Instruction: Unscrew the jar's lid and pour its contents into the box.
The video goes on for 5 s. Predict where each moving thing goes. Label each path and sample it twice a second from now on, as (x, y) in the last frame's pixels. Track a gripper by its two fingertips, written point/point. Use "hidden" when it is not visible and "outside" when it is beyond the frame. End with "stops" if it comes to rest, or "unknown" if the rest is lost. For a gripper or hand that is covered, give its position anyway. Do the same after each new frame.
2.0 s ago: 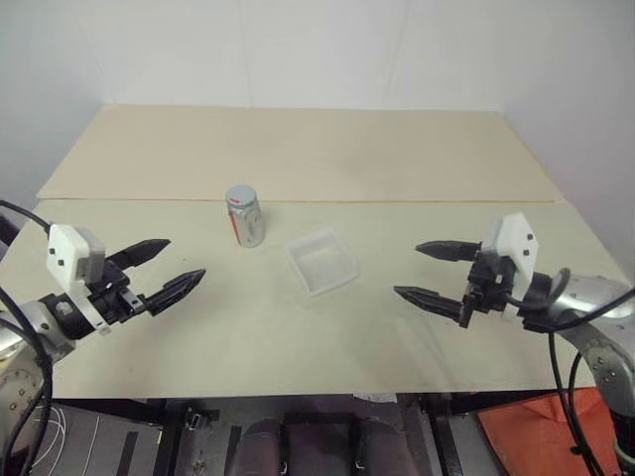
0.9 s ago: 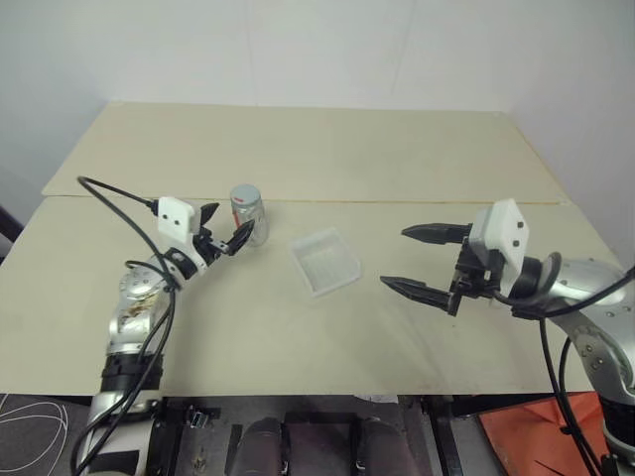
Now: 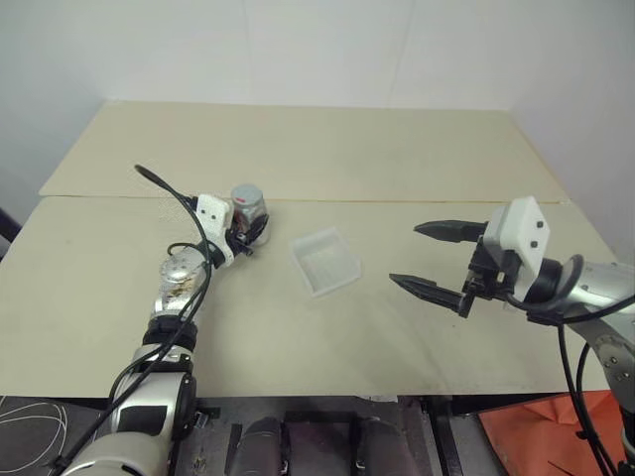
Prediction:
silver jar with red stripe: (251, 217) (290, 231) (301, 240) (301, 246) (304, 262) (295, 251) (296, 243) (292, 240) (283, 240) (281, 239) (292, 235)
grey lid with red arrow: (247, 195) (285, 200) (298, 211) (299, 219) (304, 234) (294, 223) (295, 216) (291, 212) (280, 212) (278, 211) (291, 205)
left gripper: (240, 202)/(269, 214) (301, 218)/(310, 242) (311, 228)/(319, 255) (312, 235)/(319, 262) (316, 250)/(322, 283) (306, 238)/(313, 266) (306, 230)/(314, 257) (303, 227)/(311, 254) (295, 228)/(303, 255) (293, 228)/(301, 255) (304, 223)/(313, 250)
right gripper: (414, 229)/(389, 275) (338, 187)/(319, 238) (300, 186)/(279, 232) (291, 199)/(282, 234) (286, 214)/(304, 260) (314, 194)/(309, 247) (295, 187)/(273, 234) (295, 181)/(272, 223) (346, 164)/(319, 197) (340, 151)/(316, 191) (278, 177)/(254, 220)

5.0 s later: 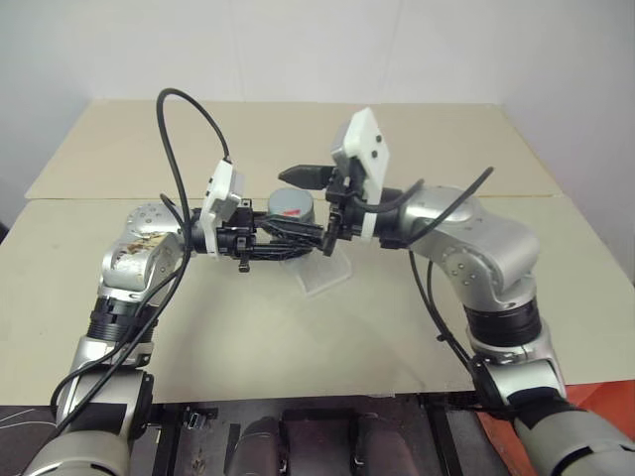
silver jar with red stripe: (292, 235) (288, 234) (286, 233) (284, 231) (285, 227) (282, 225) (277, 223) (281, 227) stops
grey lid with red arrow: (291, 205) (287, 204) (284, 202) (282, 201) (283, 196) (280, 194) (274, 192) (278, 196) (282, 198) stops
left gripper: (304, 223)/(313, 250) (301, 222)/(309, 248) (298, 221)/(307, 247) (296, 219)/(305, 246) (297, 216)/(306, 242) (294, 214)/(303, 240) (289, 211)/(298, 237) (292, 215)/(301, 242) stops
right gripper: (278, 177)/(254, 220) (282, 178)/(258, 219) (298, 170)/(275, 214) (314, 162)/(291, 208) (300, 162)/(277, 209) (298, 165)/(276, 210) (305, 163)/(285, 207) (312, 159)/(290, 206) (294, 165)/(270, 212) (279, 165)/(254, 210) (292, 168)/(269, 211)

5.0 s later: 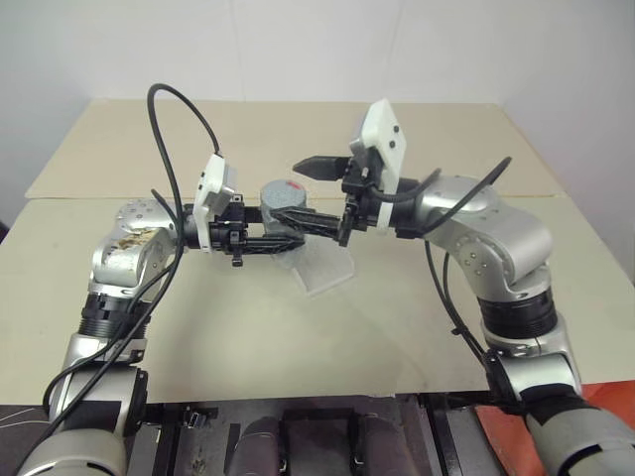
silver jar with red stripe: (285, 227) (281, 227) (284, 227) (288, 228) (286, 229) (285, 231) (276, 211) (274, 187) (310, 196) (305, 182) (266, 181)
grey lid with red arrow: (283, 196) (278, 197) (282, 196) (287, 198) (320, 180) (361, 157) (400, 236) (409, 280) stops
left gripper: (297, 216)/(306, 242) (293, 216)/(301, 244) (297, 216)/(305, 243) (300, 217)/(309, 244) (298, 219)/(307, 246) (297, 222)/(305, 248) (286, 207)/(294, 214) (281, 188)/(289, 174) (320, 203)/(329, 191) (314, 186)/(322, 174) (263, 174)/(280, 171)
right gripper: (292, 168)/(269, 211) (340, 154)/(314, 188) (330, 165)/(310, 209) (288, 173)/(265, 216) (316, 160)/(297, 193) (352, 144)/(337, 165) (387, 217)/(370, 239) (389, 248)/(368, 279) (383, 237)/(363, 269) (382, 231)/(363, 265) (389, 228)/(369, 263)

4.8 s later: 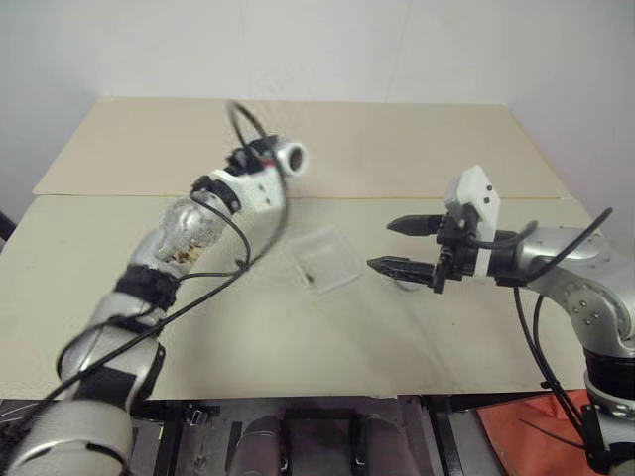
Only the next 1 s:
silver jar with red stripe: (278, 159) (247, 215) (251, 229)
left gripper: (281, 157)/(289, 142) (236, 200)/(266, 214) (233, 220)/(264, 238)

